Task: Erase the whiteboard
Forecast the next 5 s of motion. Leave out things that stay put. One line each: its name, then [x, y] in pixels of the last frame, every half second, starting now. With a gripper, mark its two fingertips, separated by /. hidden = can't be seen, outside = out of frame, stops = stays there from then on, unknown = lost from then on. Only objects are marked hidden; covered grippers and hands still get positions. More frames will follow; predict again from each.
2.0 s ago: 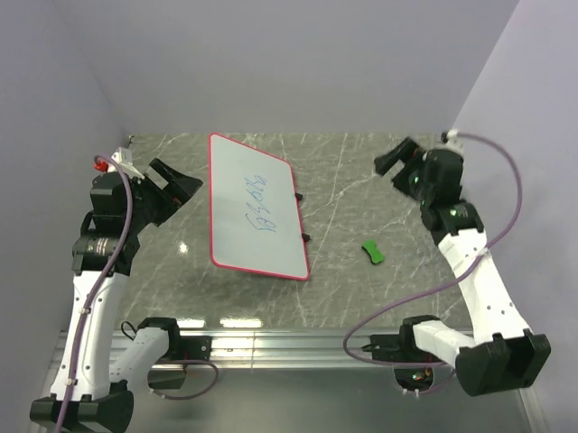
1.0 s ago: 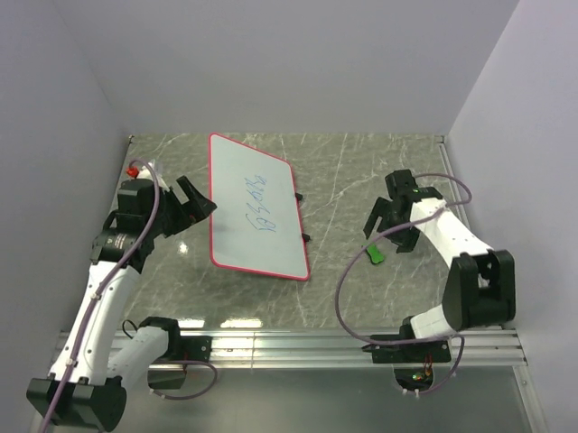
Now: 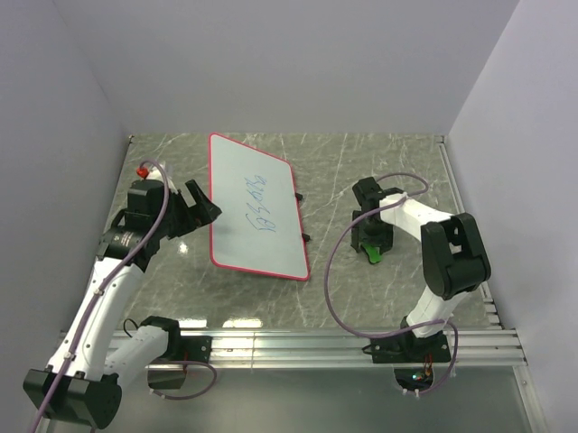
red-framed whiteboard: [256, 210] [256, 210] [256, 210] [257, 209] [261, 204] [263, 200] [263, 194] [267, 184] [271, 182] stops
green eraser: [372, 252] [360, 237] [344, 216] [306, 186] [270, 178] [259, 167] [288, 186] [283, 187] [260, 178] [290, 215] [278, 202]
robot's left gripper: [192, 220]/[218, 208] [193, 220]/[220, 208] [199, 198]/[225, 186] [221, 196]/[227, 194] [236, 182]/[236, 181] [238, 178]/[238, 178] [239, 172]/[239, 172] [251, 159]/[251, 159] [253, 157]/[253, 157] [259, 154]/[259, 154] [260, 155]/[260, 155]
robot's right gripper: [359, 250]/[380, 252] [370, 251]/[372, 251] [348, 219]/[348, 219] [308, 187]/[308, 187] [269, 177]/[270, 178] [255, 164]/[256, 165] [298, 197]/[300, 198] [281, 185]/[284, 186] [251, 165]/[253, 166] [290, 218]/[293, 218] [267, 187]/[269, 189]

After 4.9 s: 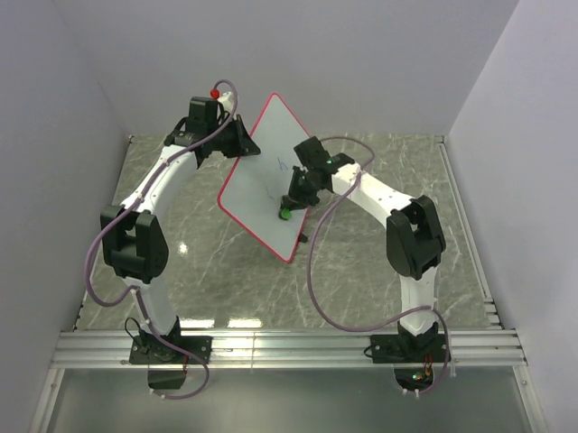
red-framed whiteboard: [275, 180] [273, 180] [273, 180] [274, 180] [275, 181] [275, 181] [277, 180] [279, 181] [284, 186] [289, 194] [291, 195]
green eraser: [285, 208] [255, 184] [290, 187] [290, 166] [277, 156] [279, 170] [299, 191] [308, 195] [325, 207] [352, 233] [353, 234]
robot's left gripper: [260, 154]/[260, 154] [258, 156]/[258, 156] [258, 155]/[259, 155] [260, 155]/[260, 155] [258, 158]/[259, 158] [259, 157]/[260, 156] [259, 156]/[260, 156] [269, 155]/[270, 155] [263, 162]/[269, 162] [259, 185]/[276, 185] [250, 193]/[278, 193]
robot's right gripper: [283, 207]/[285, 208] [240, 173]/[243, 174] [292, 189]/[294, 191] [292, 173]/[294, 175] [256, 131]/[257, 133] [283, 177]/[284, 179] [285, 178]/[287, 181] [312, 203]/[314, 205] [334, 185]/[357, 198] [351, 228]/[375, 239] [350, 225]/[375, 236]

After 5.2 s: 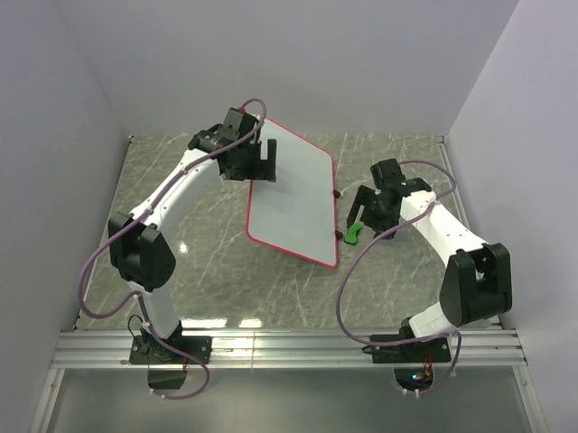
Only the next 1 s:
robot's left gripper: [244, 177]/[274, 177] [200, 161]/[234, 153] [160, 190]/[188, 170]
robot's right gripper: [349, 226]/[374, 236] [355, 188]/[381, 199] [391, 190]/[415, 201]

